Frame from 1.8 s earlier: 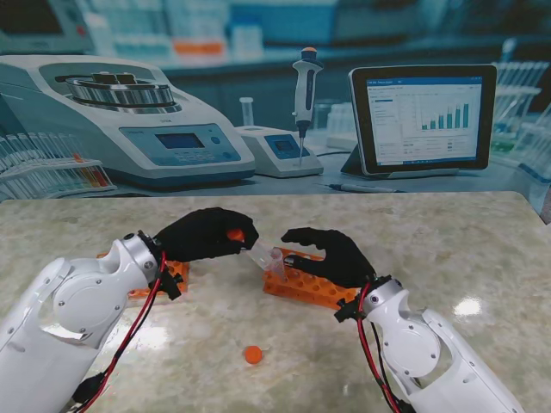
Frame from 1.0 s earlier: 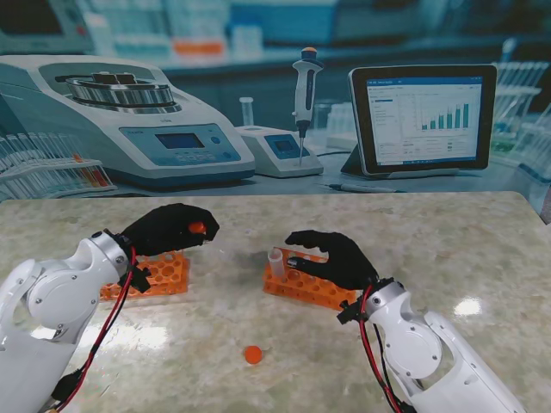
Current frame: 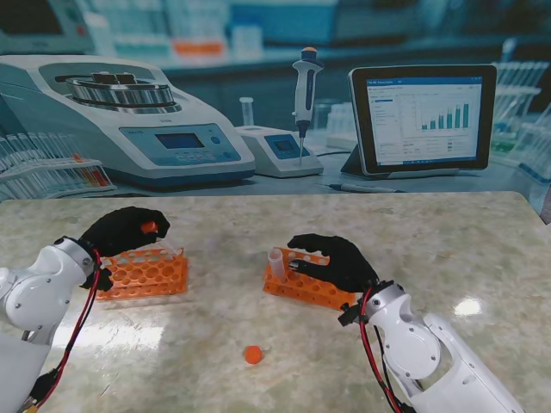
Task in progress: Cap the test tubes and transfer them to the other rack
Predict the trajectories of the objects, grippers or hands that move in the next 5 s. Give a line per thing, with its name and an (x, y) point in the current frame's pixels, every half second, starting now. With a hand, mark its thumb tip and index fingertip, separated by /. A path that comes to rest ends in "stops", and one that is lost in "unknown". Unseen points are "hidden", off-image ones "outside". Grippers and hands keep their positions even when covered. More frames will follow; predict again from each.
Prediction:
clear test tube with orange cap: (162, 241) (148, 245) (137, 245) (133, 248) (133, 253) (134, 261) stops
left hand: (157, 238)/(163, 236) (143, 242)/(148, 239) (133, 241)/(138, 238) (130, 244)/(135, 241) (129, 250)/(134, 247) (133, 257)/(140, 254) (136, 260)/(143, 255) (140, 260)/(146, 252) (145, 255)/(150, 244) (145, 250)/(150, 238) (148, 244)/(150, 233)

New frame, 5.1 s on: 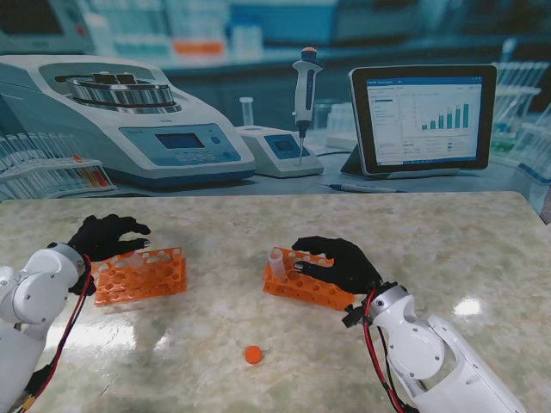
left hand: (149, 243)/(150, 231) (164, 238)/(167, 225) (191, 241)/(196, 227) (216, 246)/(219, 231) (226, 250)/(228, 236) (232, 256)/(233, 243) (237, 262)/(238, 249) (238, 264)/(239, 251) stops
right hand: (294, 266)/(293, 248) (296, 266)/(294, 247) (300, 267)/(298, 248) (303, 266)/(303, 247) (303, 259)/(306, 239) (297, 256)/(303, 234) (292, 256)/(299, 231) (286, 257)/(292, 231) (283, 259)/(288, 231) (284, 263)/(289, 234) (280, 268)/(284, 237)

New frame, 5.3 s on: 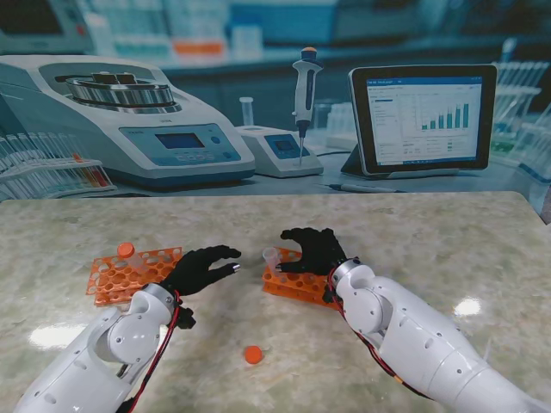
clear test tube: (276, 267) (276, 263) (276, 263) (277, 262) (278, 261) (278, 260) (281, 259) (288, 256) (297, 253) (299, 254) (302, 253)
right hand: (276, 268)/(282, 236) (275, 262)/(280, 236) (270, 269)/(275, 242) (267, 272)/(272, 246) (266, 269)/(271, 249) (266, 266)/(270, 251) (268, 263)/(272, 251) (272, 260)/(277, 248) (276, 256)/(282, 244) stops

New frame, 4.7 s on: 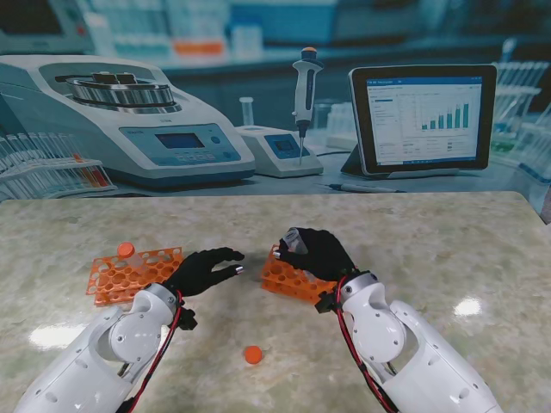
clear test tube: (300, 255) (304, 252) (306, 259) (308, 266) (307, 279) (304, 292) (304, 294) (306, 295) stops
left hand: (243, 268)/(244, 257) (243, 269)/(244, 258) (244, 269)/(245, 258) (245, 271)/(247, 259) (247, 278)/(249, 266) (247, 296)/(251, 281) (249, 318)/(253, 299) (250, 336)/(257, 316) (252, 353)/(262, 332) (254, 367)/(266, 345) (251, 373)/(266, 354)
right hand: (275, 253)/(282, 242) (274, 255)/(282, 243) (274, 269)/(284, 249) (276, 274)/(286, 255) (276, 288)/(285, 269) (274, 302)/(283, 282) (274, 304)/(284, 284) (275, 305)/(285, 284) stops

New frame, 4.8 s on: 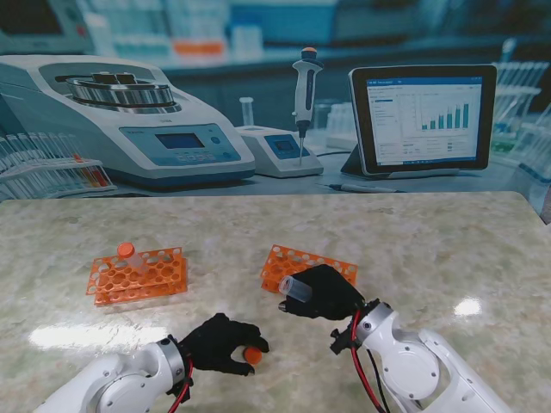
orange screw cap: (252, 354) (251, 354) (249, 353) (247, 335) (245, 330) (243, 327) (242, 326) (241, 326) stops
left hand: (253, 372)/(267, 351) (248, 377)/(263, 360) (248, 366)/(262, 357) (247, 345)/(260, 341) (245, 339)/(257, 337) (243, 335)/(254, 335) (242, 334)/(253, 334) (240, 333)/(251, 333) (238, 331)/(249, 332) stops

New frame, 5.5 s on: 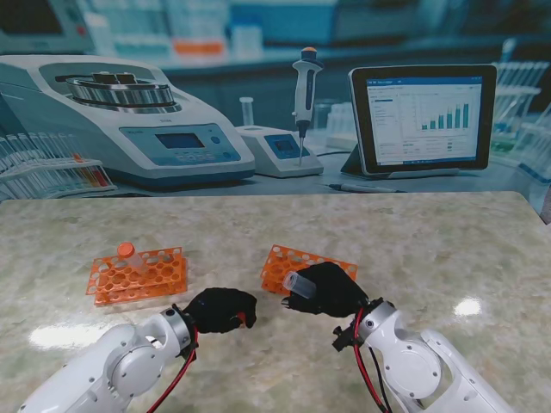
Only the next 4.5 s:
orange screw cap: (240, 318) (241, 308) (246, 299) (250, 285) (256, 272) (261, 264) (264, 265) (266, 271) (268, 281) (269, 289)
left hand: (239, 325)/(250, 326) (240, 314)/(251, 317) (245, 304)/(257, 306) (250, 291)/(261, 293) (255, 278)/(267, 278) (260, 270)/(273, 269) (263, 272)/(276, 269) (265, 279)/(277, 276) (267, 289)/(279, 288) (269, 298)/(281, 297)

